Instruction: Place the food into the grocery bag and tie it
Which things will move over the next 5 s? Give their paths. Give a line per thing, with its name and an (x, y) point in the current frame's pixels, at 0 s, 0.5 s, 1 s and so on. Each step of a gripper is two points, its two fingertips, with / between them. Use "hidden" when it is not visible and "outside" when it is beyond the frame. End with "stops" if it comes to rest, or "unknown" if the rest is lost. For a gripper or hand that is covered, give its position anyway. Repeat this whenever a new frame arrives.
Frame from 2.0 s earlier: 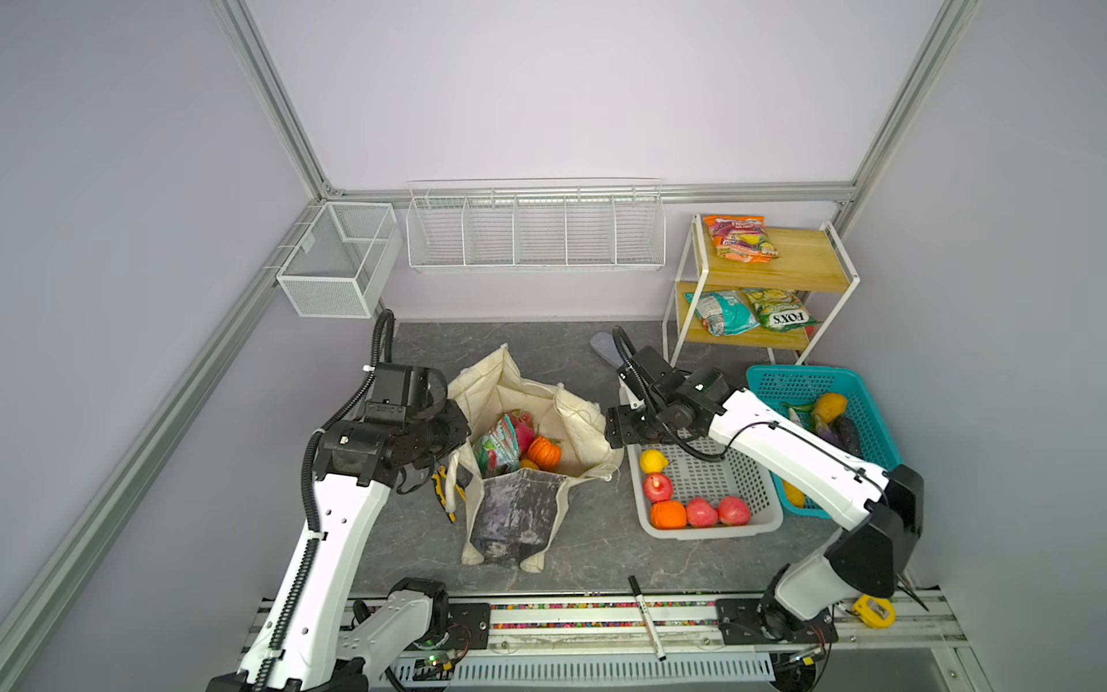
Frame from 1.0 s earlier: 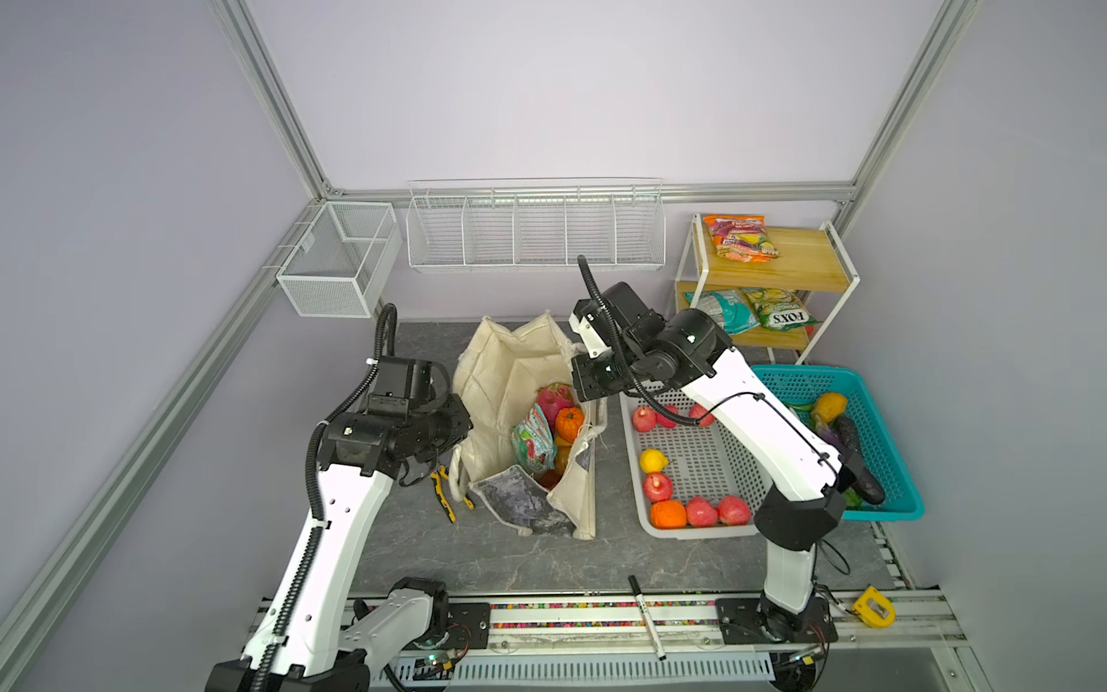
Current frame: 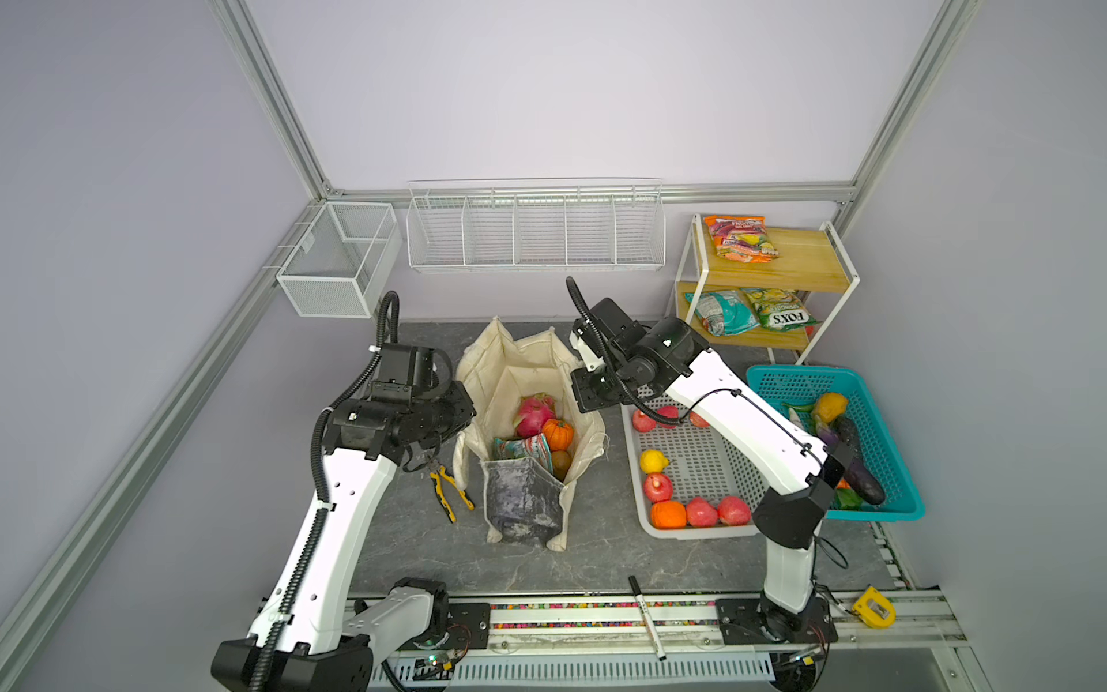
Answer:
robot's left gripper: (470, 411)/(472, 410) (462, 413)/(470, 408) (459, 414)/(462, 412) (454, 417)/(455, 416) stops
robot's right gripper: (581, 398)/(583, 398) (583, 399)/(585, 398) (579, 400)/(589, 398) (593, 367)/(617, 367) (636, 413)/(653, 427) (596, 425)/(613, 444) (582, 430)/(591, 441) (584, 431)/(591, 439) (617, 428)/(620, 430) (632, 400)/(634, 402) (614, 391)/(617, 393)

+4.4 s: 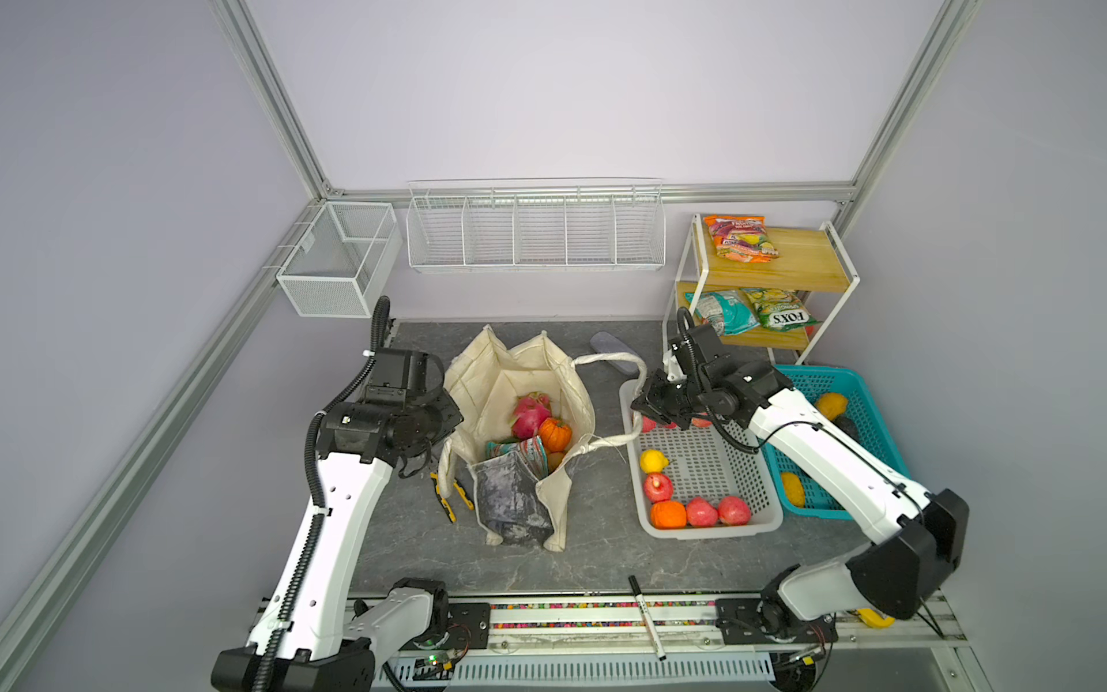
robot's left gripper: (449, 420)/(450, 420) (448, 421)/(450, 420) (448, 422)/(449, 421) (447, 423)/(451, 420) (412, 435)/(450, 406) (376, 486)/(396, 452) (430, 493)/(440, 465) (450, 476)/(456, 453) (454, 470)/(462, 451) stops
robot's right gripper: (632, 406)/(635, 408) (618, 388)/(620, 390) (595, 389)/(602, 395) (596, 386)/(597, 387) (608, 383)/(610, 384) (648, 375)/(649, 376) (650, 383)/(652, 385) (653, 387)/(655, 388) stops

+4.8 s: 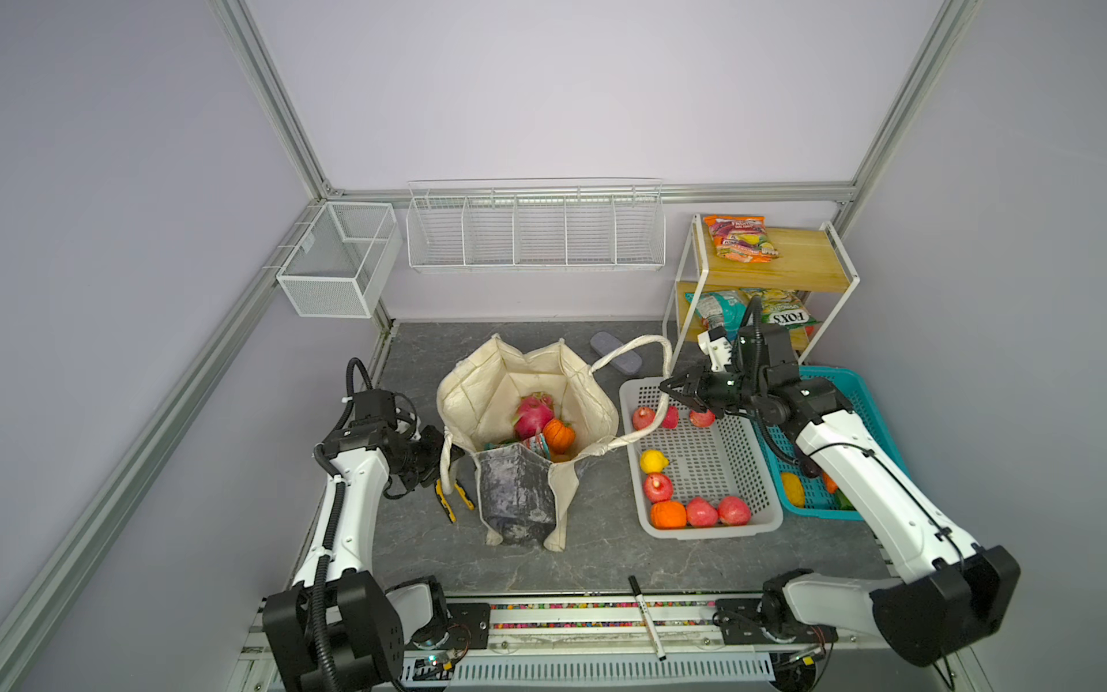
robot's left gripper: (451, 466)/(463, 453) (452, 458)/(456, 454) (408, 435)/(410, 432) (412, 383)/(414, 381) (446, 337)/(448, 335) (470, 323)/(472, 321) (499, 314)/(500, 313) (517, 320)/(519, 318) (514, 327)/(519, 323) (502, 334)/(522, 314) (475, 333)/(484, 305)
robot's right gripper: (661, 387)/(662, 388) (661, 389)/(663, 390) (663, 379)/(664, 380) (653, 362)/(655, 364) (615, 340)/(616, 341) (564, 344)/(566, 344) (521, 360)/(523, 360) (511, 352)/(513, 353) (516, 330)/(517, 331) stops

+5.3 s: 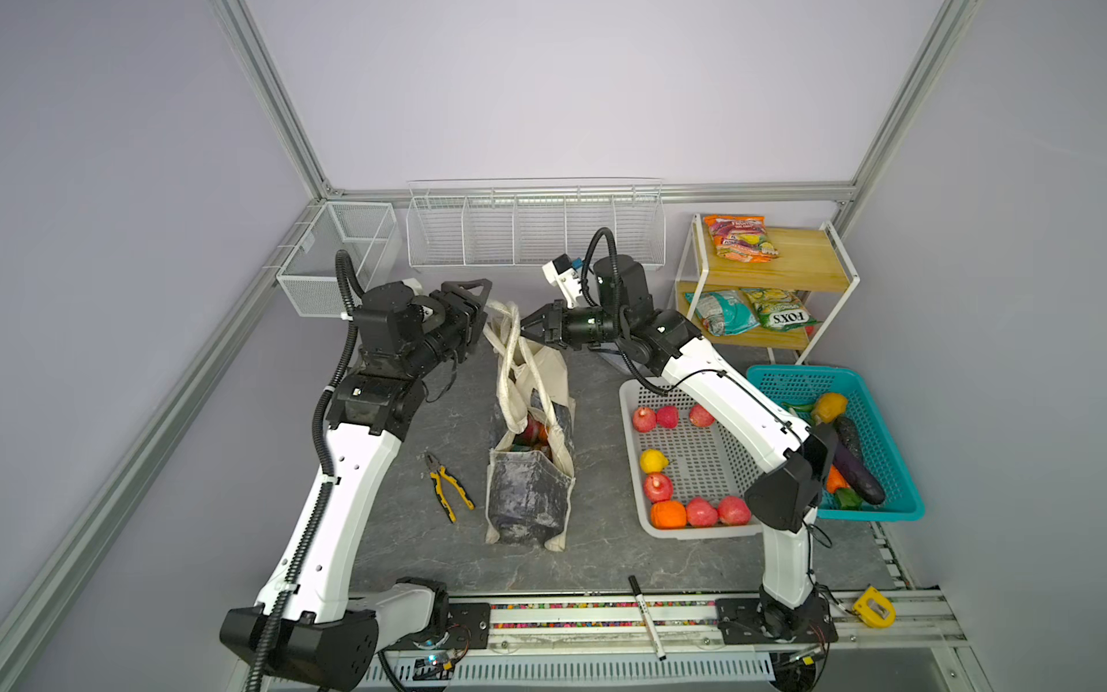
robot's left gripper: (485, 313)/(490, 284) (496, 307)/(498, 288) (501, 304)/(503, 293) (509, 302)/(509, 298) (507, 316)/(508, 313) (513, 325)/(514, 323) (515, 326)/(516, 324) (521, 331)/(522, 329) (527, 332)/(528, 330) (536, 338)/(537, 335) (543, 342)/(545, 339)
robot's right gripper: (514, 329)/(516, 330) (514, 329)/(516, 330) (514, 329)/(516, 330) (516, 331)/(518, 331) (515, 323)/(522, 325) (516, 314)/(524, 316) (567, 338)/(576, 339) (551, 390)/(556, 383) (533, 409)/(532, 394) (529, 396)/(525, 382) (546, 364)/(542, 355)

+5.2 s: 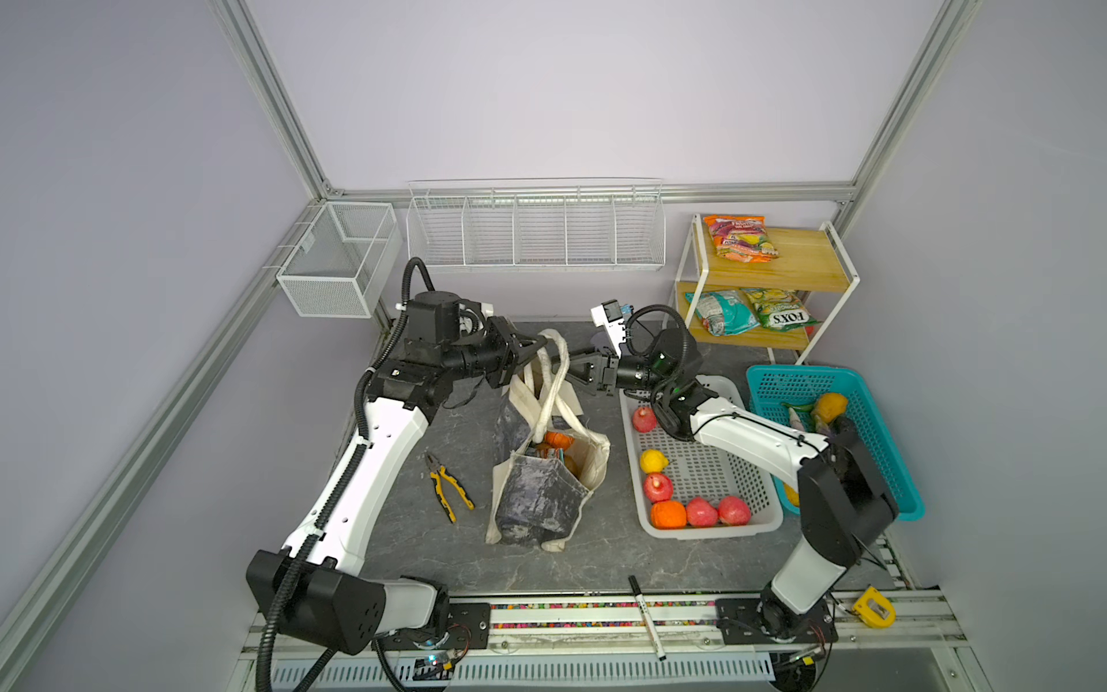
robot's left gripper: (545, 346)/(546, 343) (553, 354)/(554, 352) (561, 332)/(562, 330) (567, 327)/(568, 325) (568, 328)/(569, 325) (568, 328)/(568, 325) (554, 334)/(555, 332) (543, 340)/(544, 338) stops
robot's right gripper: (552, 368)/(552, 361) (557, 363)/(561, 351) (576, 367)/(582, 355) (552, 389)/(553, 373) (558, 368)/(550, 352) (551, 359)/(544, 348) (541, 354)/(536, 349) (528, 353)/(526, 353) (520, 360)/(521, 360) (525, 366)/(526, 365) (533, 372)/(533, 372)

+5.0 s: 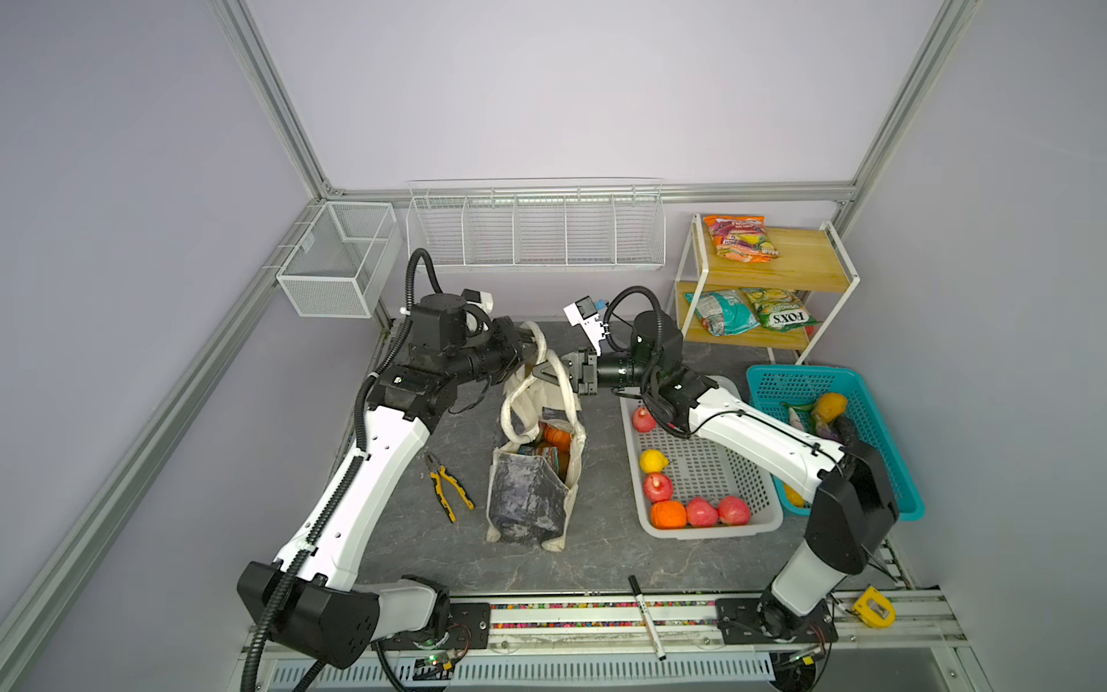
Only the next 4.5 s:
robot's left gripper: (541, 340)/(543, 338) (539, 348)/(541, 347) (525, 353)/(526, 351) (530, 348)/(531, 346) (531, 345)/(532, 343) (529, 346)/(530, 344) (528, 345)/(529, 343) (524, 351)/(525, 349) (512, 352)/(513, 350) (500, 357)/(501, 355)
robot's right gripper: (533, 372)/(533, 372) (560, 391)/(561, 389) (578, 393)/(579, 392) (563, 384)/(567, 380) (535, 380)/(540, 374) (515, 360)/(520, 360) (510, 374)/(511, 373) (542, 383)/(543, 382) (571, 379)/(573, 377) (589, 368)/(591, 368)

